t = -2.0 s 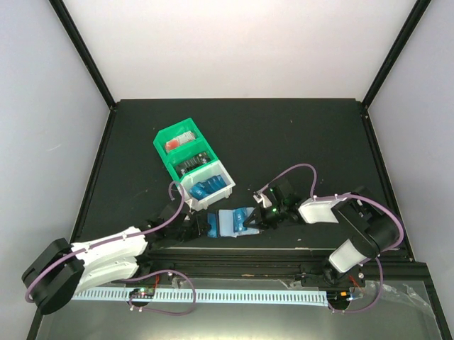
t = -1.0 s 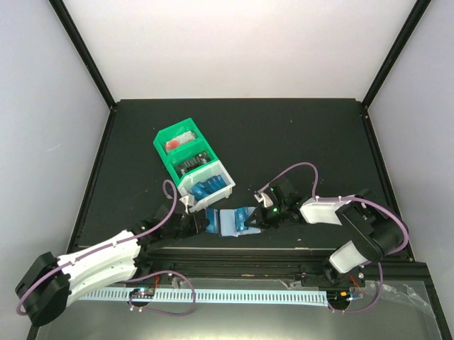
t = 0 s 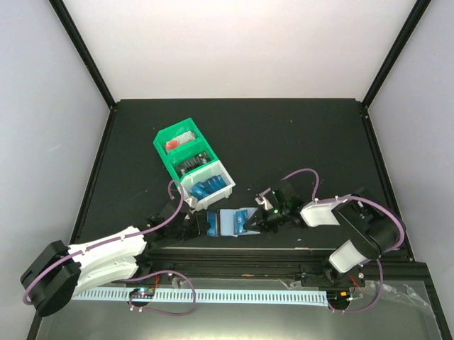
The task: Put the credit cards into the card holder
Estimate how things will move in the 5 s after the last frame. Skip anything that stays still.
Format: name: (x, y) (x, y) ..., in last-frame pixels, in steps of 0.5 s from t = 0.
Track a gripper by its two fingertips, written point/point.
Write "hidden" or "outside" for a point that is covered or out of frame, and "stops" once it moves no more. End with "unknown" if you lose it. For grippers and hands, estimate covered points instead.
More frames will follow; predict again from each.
blue credit card: (240, 221) (236, 221) (232, 220) stops
robot's left gripper: (209, 226)/(210, 226) (209, 226)/(210, 226) (209, 226)/(210, 226) (210, 226)/(210, 226) (210, 226)/(210, 226) (208, 227)/(208, 227) (208, 227)/(208, 227) (209, 227)/(209, 227) (206, 221)/(206, 221) (223, 221)/(224, 221) (227, 219)/(227, 219)
robot's right gripper: (243, 227)/(244, 227) (238, 225)/(239, 225) (234, 225)/(235, 226) (231, 225)/(233, 226) (229, 225)/(231, 226) (230, 221)/(238, 225) (229, 222)/(239, 223) (225, 223)/(235, 223) (241, 213)/(253, 212) (254, 224)/(267, 222) (255, 226)/(266, 225)

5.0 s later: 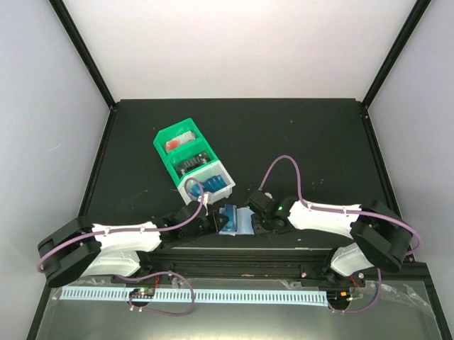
blue credit card: (230, 219) (233, 219) (234, 219) (233, 221) (236, 221) (239, 222) stops
robot's left gripper: (227, 218)/(228, 218) (231, 220)/(232, 220) (232, 222)/(233, 221) (232, 224)/(232, 224) (235, 222)/(235, 221) (238, 226)/(240, 225) (239, 223)/(240, 222) (236, 222)/(237, 222) (237, 223)/(240, 222) (232, 224)/(235, 223) (235, 226)/(240, 225)

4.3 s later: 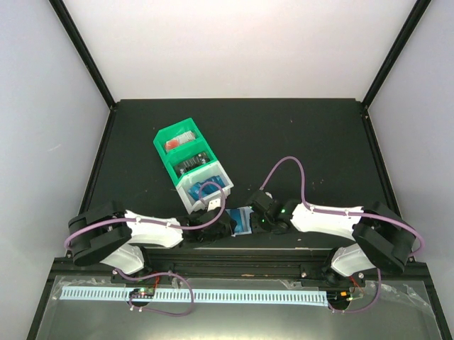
blue credit card: (237, 222) (240, 221) (243, 221) (246, 221) (246, 221) (247, 222) (247, 222) (243, 224) (239, 226) stops
robot's left gripper: (232, 224)/(235, 223) (235, 225)/(239, 225) (236, 226)/(241, 225) (239, 225)/(247, 226) (235, 224)/(243, 225) (238, 224)/(247, 224) (242, 224)/(249, 225) (229, 213)/(242, 215) (204, 227)/(215, 227) (210, 232)/(221, 232) (211, 230)/(221, 230)
robot's right gripper: (250, 225)/(261, 224) (249, 225)/(260, 224) (248, 226)/(258, 225) (253, 221)/(264, 221) (256, 225)/(265, 224) (255, 225)/(264, 224) (258, 223)/(267, 223) (260, 212)/(272, 212) (238, 222)/(252, 218) (244, 222)/(257, 218) (252, 219)/(259, 217)

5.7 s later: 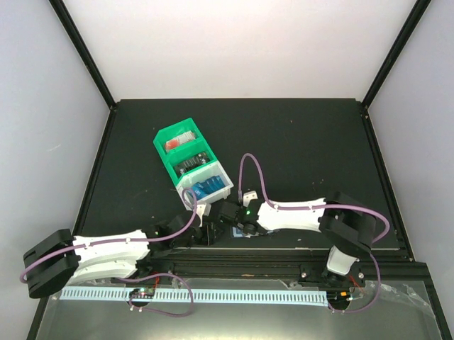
robot's left gripper: (216, 230)/(224, 230) (220, 231)/(226, 231) (223, 232)/(228, 232) (221, 228)/(226, 228) (215, 227)/(220, 227) (214, 227)/(219, 227) (214, 227)/(219, 226) (213, 227)/(218, 226) (212, 226)/(218, 225) (209, 224)/(215, 223) (207, 224)/(212, 223)
robot's right gripper: (253, 221)/(261, 219) (236, 222)/(249, 218) (232, 227)/(247, 222) (238, 223)/(251, 219) (244, 221)/(256, 218) (250, 221)/(261, 218) (253, 223)/(264, 220) (257, 224)/(264, 222) (255, 221)/(258, 220) (248, 222)/(250, 222) (244, 225)/(251, 223)

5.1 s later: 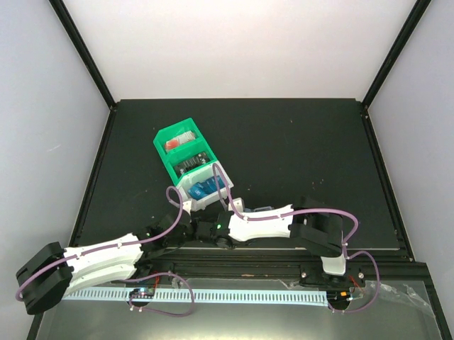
green and white card bins: (193, 165) (193, 165) (193, 165) (193, 165) (193, 165) (193, 165) (193, 165) (193, 165) (194, 165) (197, 163) (203, 159)
robot's left gripper: (206, 224)/(212, 223) (206, 224)/(211, 223) (205, 226)/(215, 224) (206, 217)/(221, 218) (188, 187)/(213, 191) (171, 172)/(189, 169) (166, 175)/(176, 169) (165, 190)/(172, 185) (171, 212)/(178, 208) (190, 208)/(198, 206) (203, 187)/(210, 187)
robot's right gripper: (244, 225)/(253, 222) (256, 222)/(264, 220) (265, 221)/(275, 220) (259, 209)/(270, 209) (253, 204)/(265, 204) (243, 192)/(255, 191) (223, 168)/(235, 167) (207, 163)/(219, 159) (210, 185)/(221, 179) (222, 174)/(235, 170) (232, 162)/(245, 160)

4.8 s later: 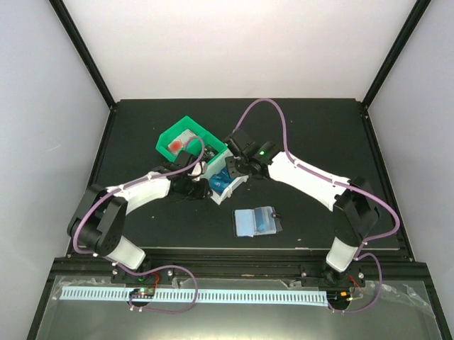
green and white card bins: (202, 159) (204, 158) (204, 158) (209, 159) (214, 159) (215, 159) (214, 160) (217, 162) (223, 163) (227, 162) (229, 162)
robot's left gripper: (204, 194)/(212, 194) (183, 172)/(194, 169) (192, 171)/(201, 169) (206, 178)/(215, 177) (189, 171)/(199, 167) (184, 179)/(193, 173) (187, 183)/(196, 177) (191, 184)/(199, 179) (195, 186)/(203, 180) (200, 185)/(208, 179) (202, 184)/(210, 179)
robot's right gripper: (229, 168)/(242, 165) (229, 160)/(243, 158) (227, 158)/(240, 155) (223, 161)/(236, 158) (208, 153)/(219, 148) (204, 161)/(213, 154) (207, 167)/(215, 159) (211, 172)/(218, 164) (215, 175)/(222, 167) (219, 170)/(224, 165) (215, 172)/(218, 168)

